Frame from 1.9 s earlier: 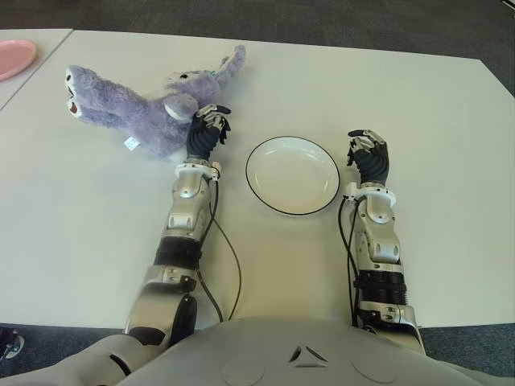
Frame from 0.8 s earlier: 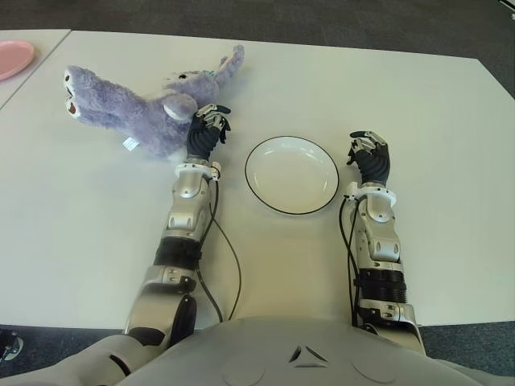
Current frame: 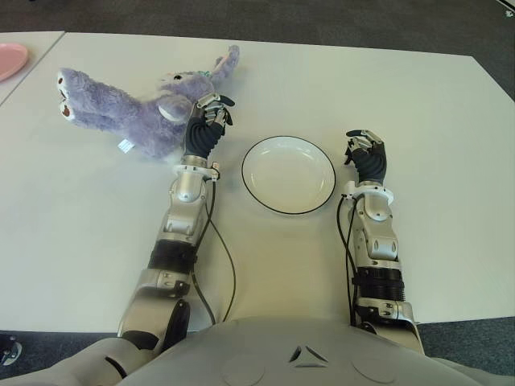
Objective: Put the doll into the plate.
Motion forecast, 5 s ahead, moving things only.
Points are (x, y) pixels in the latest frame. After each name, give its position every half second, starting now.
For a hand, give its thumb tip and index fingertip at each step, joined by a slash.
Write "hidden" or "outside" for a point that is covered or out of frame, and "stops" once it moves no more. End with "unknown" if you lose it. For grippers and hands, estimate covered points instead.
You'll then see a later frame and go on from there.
purple plush rabbit doll: (149, 108) (149, 108) (149, 108) (149, 108) (149, 108) (145, 108) (139, 106) (138, 104) stops
left robot hand: (220, 108)/(234, 104) (212, 102)/(227, 94) (211, 103)/(224, 96) (207, 106)/(222, 78) (199, 102)/(212, 66) (190, 94)/(202, 57) (182, 89)/(192, 56) (181, 90)/(188, 60) (184, 90)/(187, 60) (192, 89)/(197, 56) (198, 87)/(206, 55)

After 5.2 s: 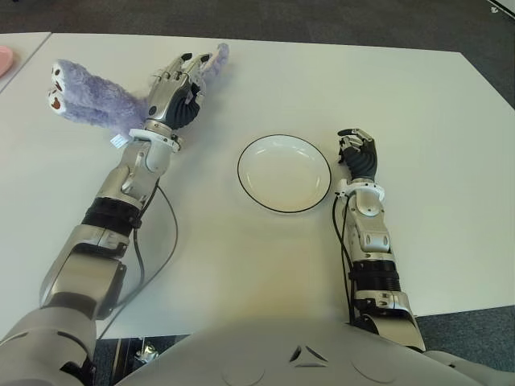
purple plush rabbit doll: (142, 101) (146, 100) (150, 99) (153, 99) (151, 99) (149, 100) (143, 102) stops
left robot hand: (200, 87)/(209, 56) (212, 76)/(216, 45) (187, 51)/(205, 34) (152, 43)/(193, 25) (155, 43)/(190, 22) (159, 44)/(187, 19) (191, 44)/(183, 10) (212, 52)/(184, 14) (215, 72)/(191, 34) (216, 93)/(195, 55) (207, 109)/(191, 75)

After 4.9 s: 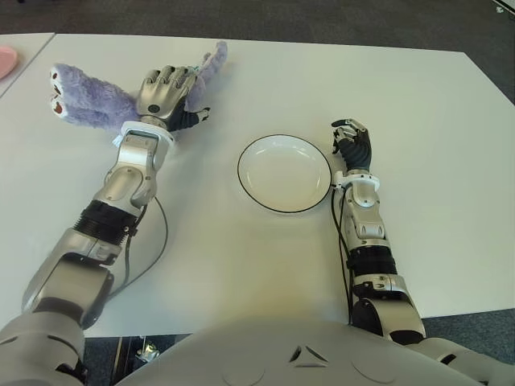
purple plush rabbit doll: (140, 101) (141, 99) (139, 97) (136, 95) (135, 93) (136, 89) (137, 90) (149, 87) (166, 85) (182, 82) (198, 79)
left robot hand: (209, 109)/(194, 76) (196, 105)/(179, 75) (190, 103)/(168, 75) (181, 99)/(153, 73) (176, 97)/(150, 76) (172, 95)/(148, 74) (170, 98)/(153, 73) (170, 94)/(158, 73) (175, 89)/(165, 71) (185, 85)/(175, 68) (196, 82)/(187, 65)
right robot hand: (337, 133)/(332, 125) (339, 133)/(334, 125) (339, 133)/(334, 125) (339, 133)/(333, 125) (339, 133)/(333, 125) (338, 133)/(332, 126) (339, 135)/(333, 128) (341, 136)/(336, 129) stops

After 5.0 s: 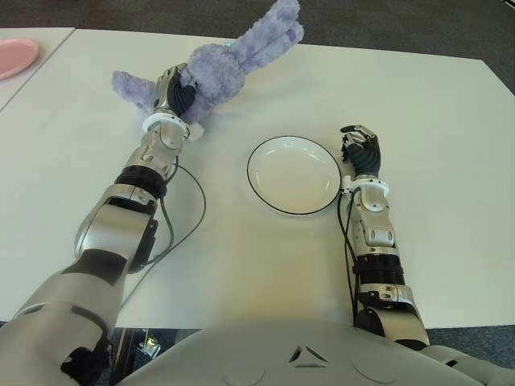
purple plush rabbit doll: (197, 79) (216, 72) (234, 62) (253, 51) (276, 66) (303, 101) (330, 136) (339, 162) (335, 178) (331, 186) (329, 187)
left robot hand: (196, 82)/(186, 65) (208, 73)/(198, 55) (221, 62)/(210, 39) (234, 50)/(222, 23) (254, 59)/(247, 30) (279, 86)/(285, 57) (305, 114)/(322, 84) (315, 135)/(337, 109) (311, 152)/(333, 131) (308, 162)/(328, 144) (305, 165)/(322, 147)

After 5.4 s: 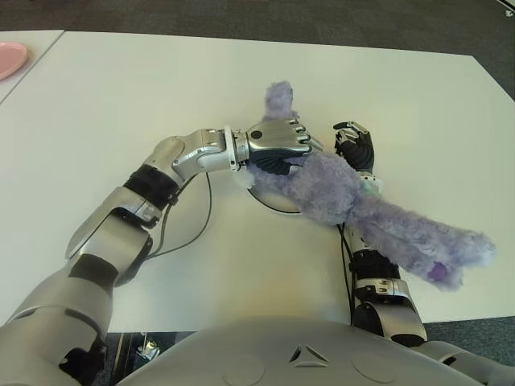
purple plush rabbit doll: (327, 187) (325, 191) (324, 195) (323, 198) (323, 204) (323, 210) stops
white plate with dark rim: (288, 175) (288, 179) (287, 183) (286, 185) (286, 187) stops
left robot hand: (303, 168)/(317, 150) (299, 173)/(316, 156) (295, 178)/(316, 161) (291, 172)/(315, 157) (285, 150)/(318, 136) (279, 127)/(321, 114) (271, 101)/(311, 89) (274, 96)/(305, 72) (263, 79)/(293, 52) (222, 53)/(259, 32) (228, 63)/(232, 28)

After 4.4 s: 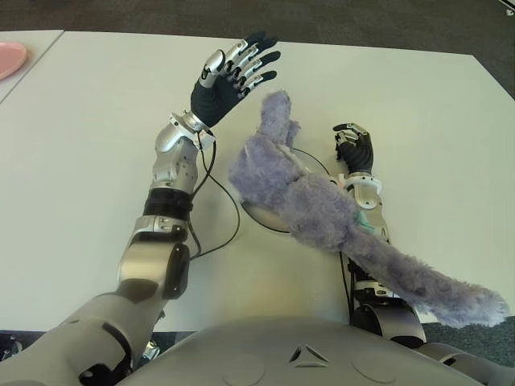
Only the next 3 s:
left robot hand: (220, 51)/(265, 33) (227, 61)/(237, 29) (229, 71)/(216, 31) (218, 83)/(215, 54) (207, 94)/(215, 78) (204, 103)/(218, 95) (205, 109)/(220, 104)

